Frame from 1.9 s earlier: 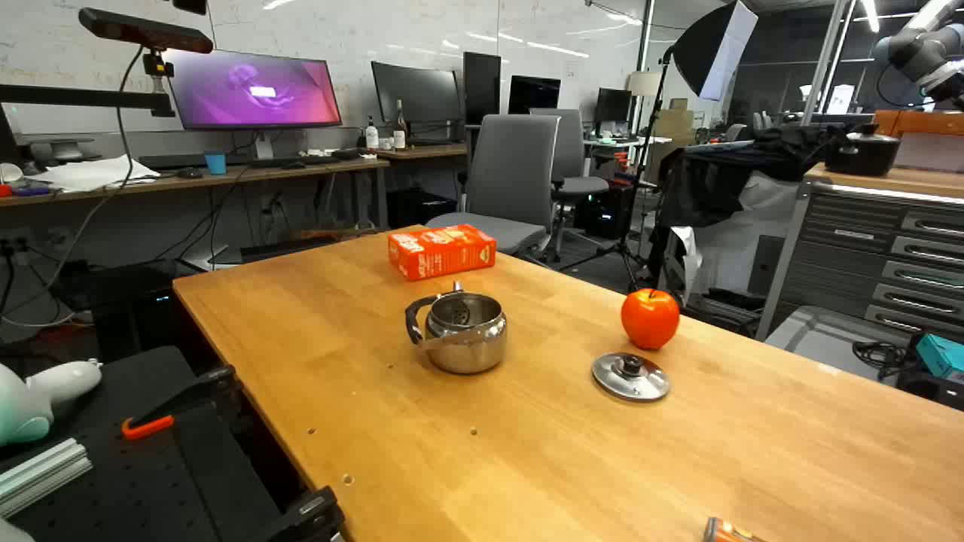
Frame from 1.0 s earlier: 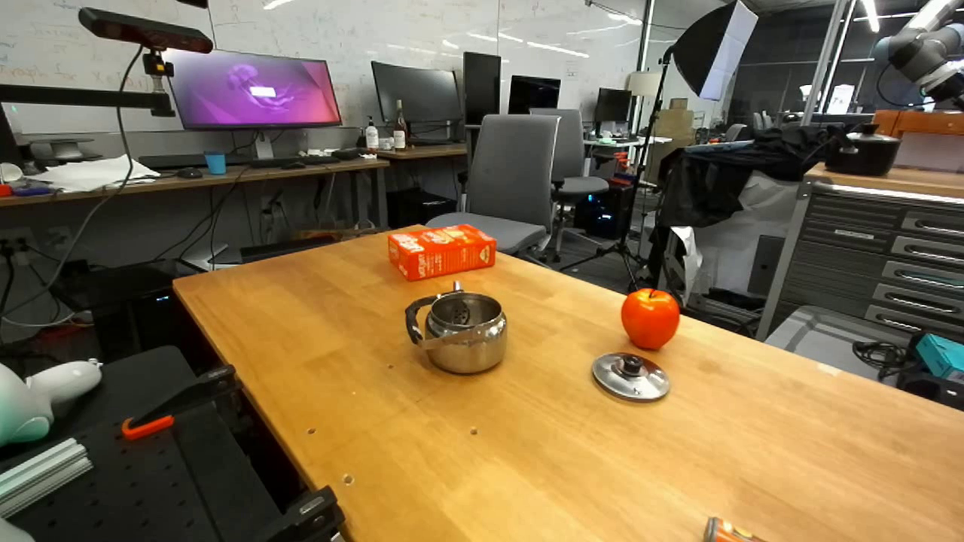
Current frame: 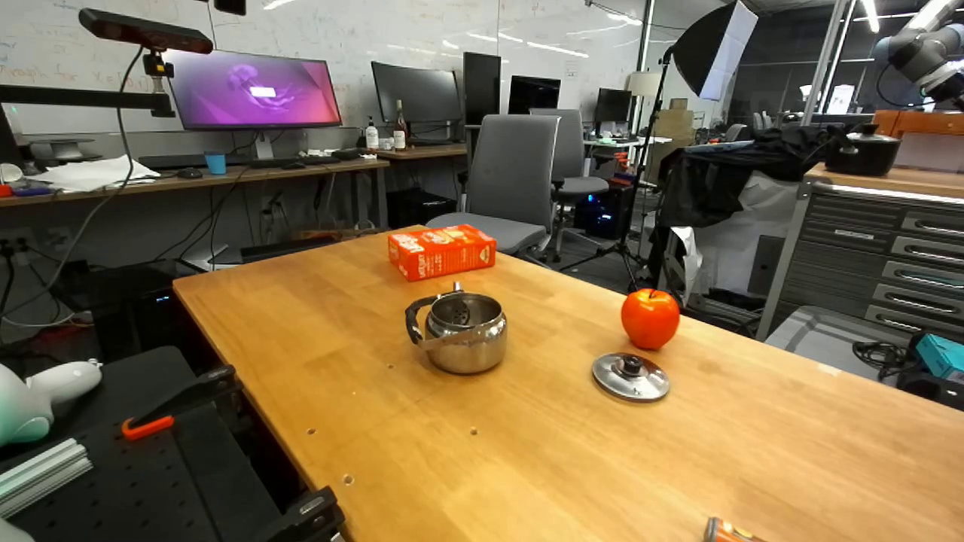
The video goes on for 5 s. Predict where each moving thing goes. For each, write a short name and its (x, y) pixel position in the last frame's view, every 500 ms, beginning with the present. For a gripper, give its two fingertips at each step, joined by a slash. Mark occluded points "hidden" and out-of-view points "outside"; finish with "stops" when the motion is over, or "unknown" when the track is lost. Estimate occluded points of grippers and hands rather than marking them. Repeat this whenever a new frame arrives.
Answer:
gripper: (231, 10)/outside (327, 26)/(288, 13) (420, 47)/(378, 34) (482, 55)/(437, 43) (539, 70)/(491, 58) (595, 99)/(544, 84) (644, 154)/(592, 132) (659, 222)/(606, 192) (661, 272)/(610, 237) (679, 319)/(627, 278) (699, 340)/(646, 297)

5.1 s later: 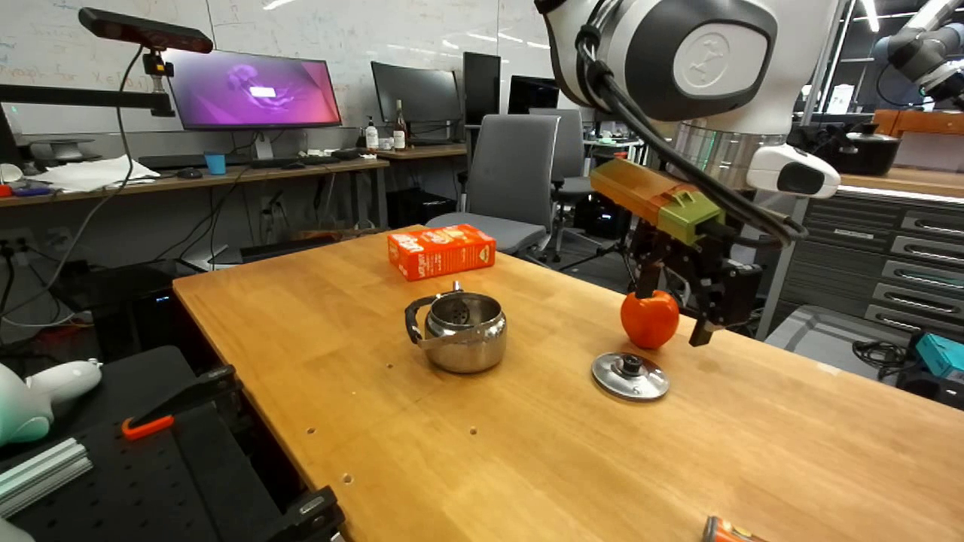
gripper: (697, 345)/(644, 302) (687, 351)/(634, 310) (684, 344)/(630, 304) (683, 343)/(629, 303) (675, 347)/(623, 307) (633, 377)/(587, 338) (651, 379)/(606, 339) (649, 385)/(612, 353) (646, 379)/(631, 366) (650, 378)/(635, 367) (632, 379)/(615, 369)

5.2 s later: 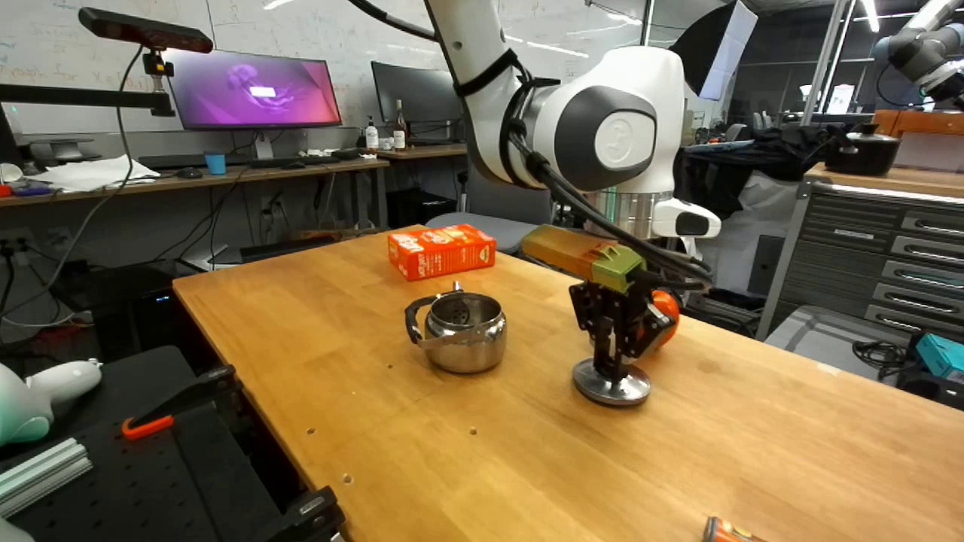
steel lid with black knob: (610, 382) (587, 360) (562, 336) (529, 312) (493, 306) (470, 303) (460, 294) (460, 289) (461, 298) stops
gripper: (619, 377)/(602, 368) (596, 362)/(579, 352) (570, 333)/(552, 325) (538, 306)/(520, 299) (503, 301)/(486, 294) (472, 306)/(455, 300) (468, 285)/(451, 280) (468, 282)/(452, 277) (469, 293)/(453, 287) (473, 298)/(457, 292) (475, 298)/(459, 293)

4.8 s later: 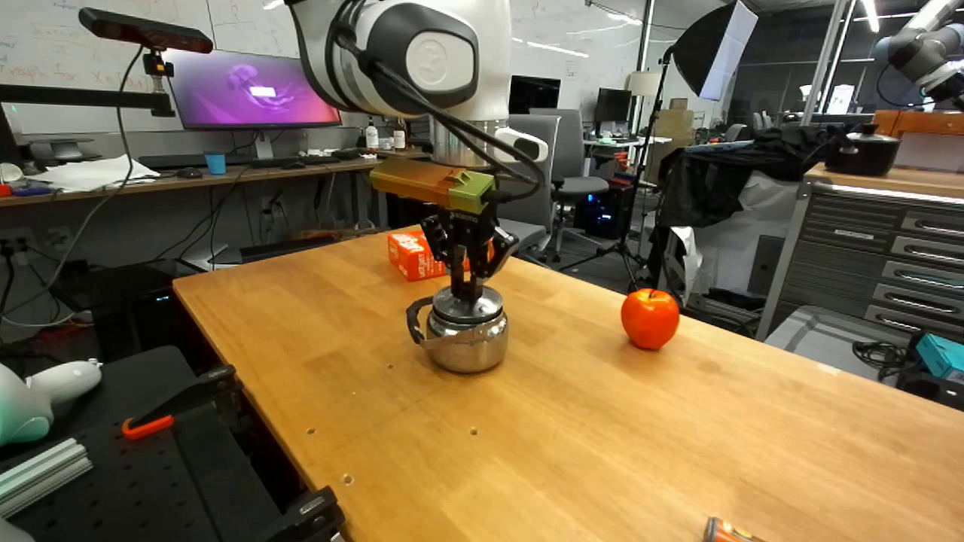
gripper: (474, 298)/(458, 292) (475, 298)/(459, 292) (475, 298)/(459, 293) (475, 298)/(459, 293) (473, 300)/(457, 295) (468, 302)/(452, 297) (469, 305)/(449, 298) (485, 304)/(436, 288) (489, 305)/(434, 288) (487, 310)/(430, 291) (474, 303)/(410, 282)

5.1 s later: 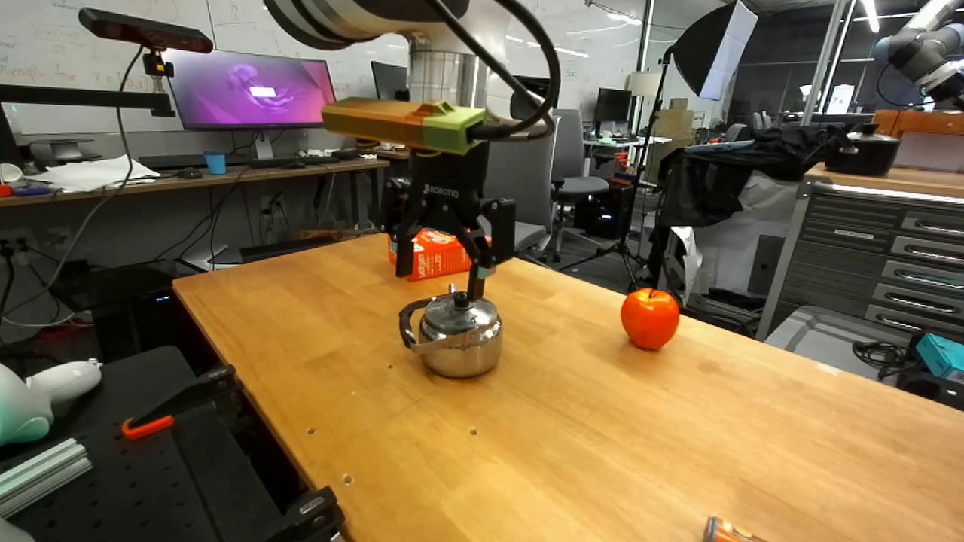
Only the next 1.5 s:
gripper: (473, 299)/(407, 278) (475, 285)/(403, 265) stops

